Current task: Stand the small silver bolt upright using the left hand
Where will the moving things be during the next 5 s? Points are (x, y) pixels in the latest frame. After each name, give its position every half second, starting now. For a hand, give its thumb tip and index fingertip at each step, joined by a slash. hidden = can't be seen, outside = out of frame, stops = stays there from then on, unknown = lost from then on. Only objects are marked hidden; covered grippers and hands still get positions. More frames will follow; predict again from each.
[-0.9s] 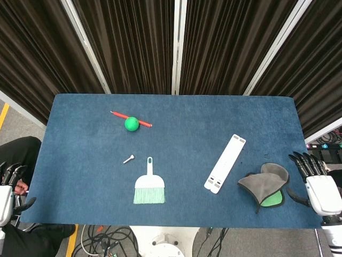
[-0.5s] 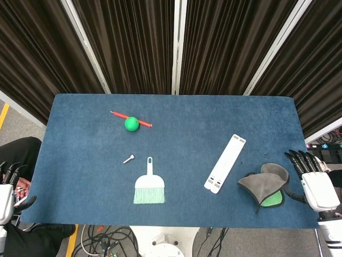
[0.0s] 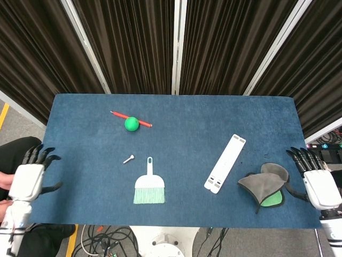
small silver bolt: (129, 159) (129, 159) (129, 159) (128, 158) (125, 151) (124, 149) (124, 148) (124, 148) (124, 148) (121, 148) (121, 147)
left robot hand: (62, 183)/(60, 158) (107, 169)/(109, 149) (120, 166)/(122, 149) (127, 163)/(129, 149) (122, 156)/(123, 144) (121, 155)/(121, 145) (122, 155)/(122, 147) (122, 154)/(121, 148) (122, 153)/(121, 147) (118, 151)/(117, 146) (118, 149)/(119, 144)
right robot hand: (285, 183)/(286, 150) (286, 181)/(287, 149) (287, 182)/(289, 150) (289, 182)/(292, 150) stops

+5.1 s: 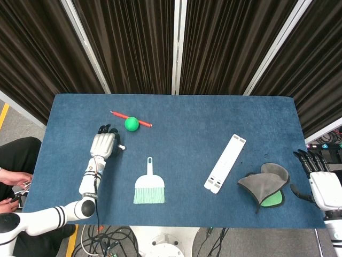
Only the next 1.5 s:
left robot hand: (119, 148)/(120, 144) (120, 148)/(122, 142) (115, 147)/(117, 134) (67, 157)/(62, 137)
person's right hand: (12, 199)/(19, 202) (12, 199)/(19, 202) (13, 200)/(22, 202) (6, 201)/(10, 205)

